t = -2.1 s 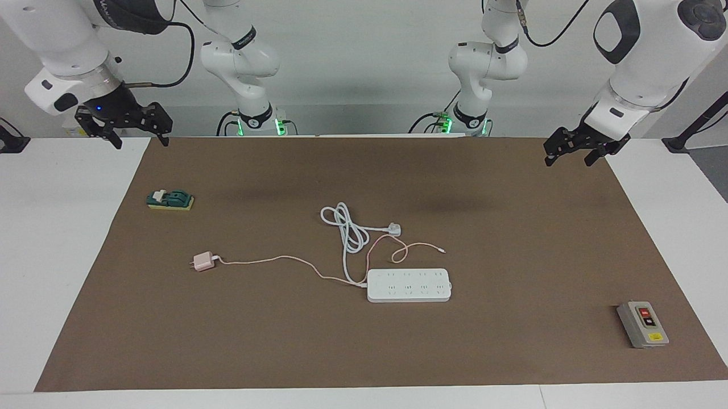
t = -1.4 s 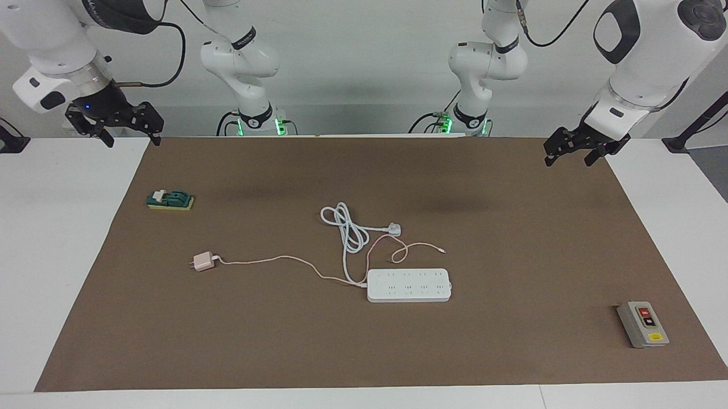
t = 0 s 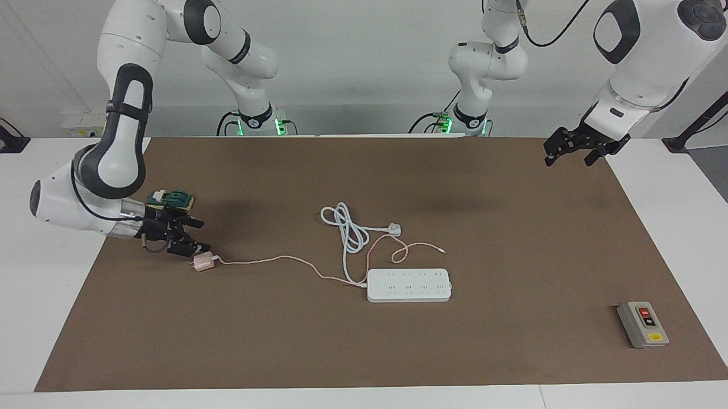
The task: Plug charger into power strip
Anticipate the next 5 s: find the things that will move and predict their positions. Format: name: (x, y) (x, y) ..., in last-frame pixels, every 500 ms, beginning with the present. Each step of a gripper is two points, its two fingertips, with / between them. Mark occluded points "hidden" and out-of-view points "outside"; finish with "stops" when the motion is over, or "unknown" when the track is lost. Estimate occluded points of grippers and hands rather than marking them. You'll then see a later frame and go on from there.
pink charger: (204, 261) (204, 261) (204, 261) (204, 261) (204, 261) (204, 259) (216, 252) (246, 244) (354, 239) (411, 227) (426, 221)
robot's left gripper: (550, 163)/(586, 162) (550, 163)/(586, 162) (550, 163)/(586, 162) (550, 163)/(586, 162) (550, 163)/(586, 162) (549, 164)/(586, 164) (537, 174)/(563, 179) (508, 201)/(516, 209) (490, 220)/(486, 228) (474, 226)/(464, 236) (459, 220)/(449, 233)
robot's right gripper: (203, 227)/(210, 248) (202, 237)/(207, 260) (202, 249)/(207, 272) (199, 250)/(204, 273) (200, 253)/(204, 271) (201, 255)/(204, 268) (208, 250)/(210, 264) (272, 230)/(275, 248) (349, 232)/(351, 250) (404, 221)/(407, 238) (420, 216)/(424, 231)

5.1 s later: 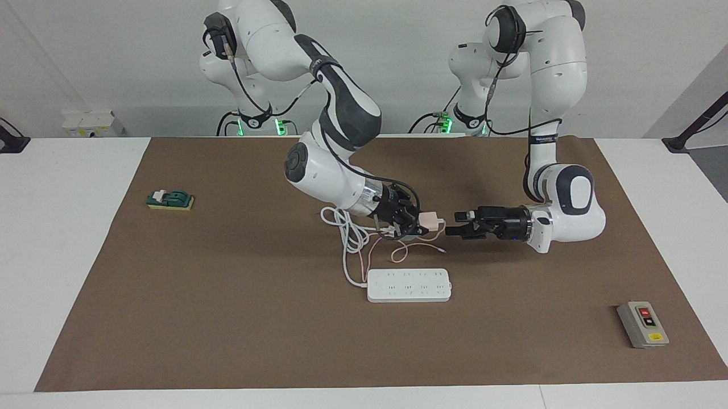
pink charger: (428, 220) (428, 222) (428, 222) (428, 223) (433, 224) (455, 224) (478, 221) (454, 240) (445, 257) (447, 265) (439, 262)
robot's left gripper: (457, 218)/(448, 231) (445, 210)/(440, 230) (433, 210)/(429, 230) (424, 216)/(423, 223) (428, 216)/(429, 223) (462, 217)/(465, 225) (475, 214)/(481, 223) (443, 236)/(450, 245) (455, 263)/(459, 272) (454, 265)/(456, 274) (444, 260)/(445, 269)
robot's right gripper: (420, 215)/(425, 231) (420, 216)/(424, 231) (420, 216)/(424, 231) (420, 216)/(424, 232) (418, 211)/(423, 236) (401, 215)/(403, 248) (337, 205)/(339, 237) (253, 195)/(269, 218) (181, 182)/(216, 189) (137, 142)/(179, 142) (139, 142)/(181, 142)

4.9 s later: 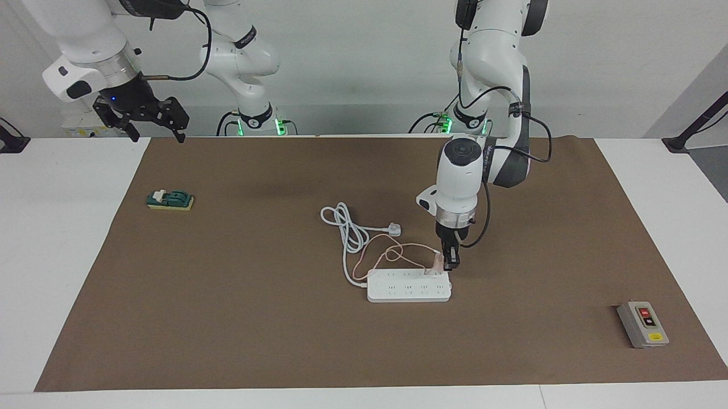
robot's left gripper: (445, 260)/(446, 269) (443, 261)/(445, 269) (442, 263)/(445, 271) (442, 264)/(445, 273) (442, 264)/(445, 274) (442, 266)/(445, 276) (442, 267)/(444, 277) (429, 267)/(432, 288) (434, 262)/(441, 292) (453, 225)/(471, 257) (489, 192)/(520, 219)

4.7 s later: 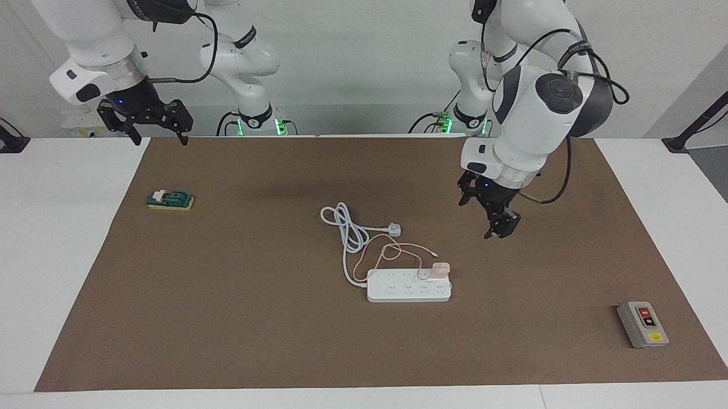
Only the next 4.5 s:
robot's left gripper: (464, 206)/(488, 235) (507, 183)/(540, 208) (534, 153)/(574, 170) (541, 163)/(579, 160) (538, 149)/(575, 145) (537, 138)/(573, 135) (541, 141)/(577, 138) (540, 143)/(577, 140) (543, 145)/(580, 143) (539, 150)/(576, 148)

